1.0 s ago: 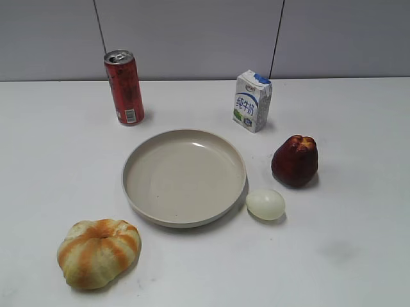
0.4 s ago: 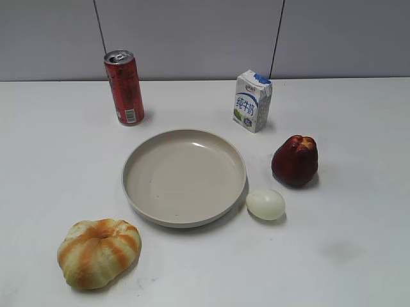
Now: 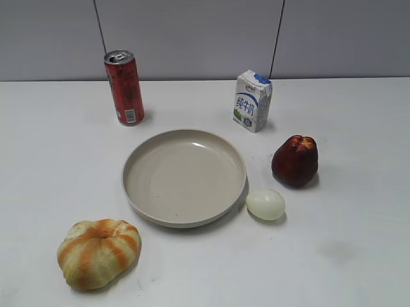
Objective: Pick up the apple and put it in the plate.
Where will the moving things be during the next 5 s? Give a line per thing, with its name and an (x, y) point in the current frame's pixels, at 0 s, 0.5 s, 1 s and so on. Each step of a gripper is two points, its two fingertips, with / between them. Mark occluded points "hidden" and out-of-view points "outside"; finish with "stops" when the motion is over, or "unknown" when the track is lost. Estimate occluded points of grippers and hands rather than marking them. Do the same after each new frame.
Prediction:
dark red apple: (295, 161) (295, 161) (295, 161) (295, 161) (296, 148) (259, 151) (223, 155) (193, 158) (193, 162) stops
robot's right gripper: outside outside (303, 127)/(342, 121) (285, 150)/(318, 144) (284, 146)/(314, 141) (288, 112)/(320, 109) (214, 110)/(245, 101) (181, 156)/(209, 144) (178, 139)/(210, 125) (259, 27)/(301, 21) outside

